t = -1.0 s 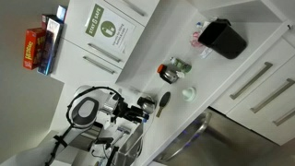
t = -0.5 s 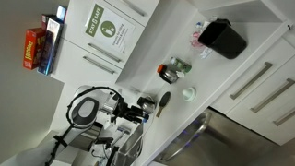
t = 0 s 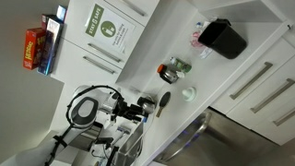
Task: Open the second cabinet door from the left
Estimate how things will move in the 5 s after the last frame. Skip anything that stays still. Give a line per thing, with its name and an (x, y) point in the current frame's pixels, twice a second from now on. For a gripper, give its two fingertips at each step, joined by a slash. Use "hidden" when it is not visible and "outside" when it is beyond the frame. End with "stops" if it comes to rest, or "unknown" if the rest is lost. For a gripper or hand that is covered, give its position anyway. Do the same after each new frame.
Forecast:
gripper: (148, 115)/(141, 119) (133, 95)/(128, 103) (113, 78)/(109, 89) (111, 75)/(108, 85) (107, 65)/(104, 75) (99, 61)/(96, 71) (99, 55)/(95, 65) (103, 51)/(99, 61) (106, 50)/(103, 60) (108, 52)/(106, 58) (108, 54)/(107, 56)

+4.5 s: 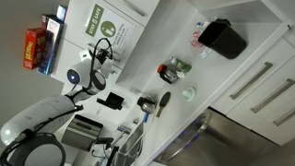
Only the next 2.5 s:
white cabinet door with green Stay Safe sign: (100, 30) (100, 30) (99, 30) (98, 29) (96, 29) (94, 28)

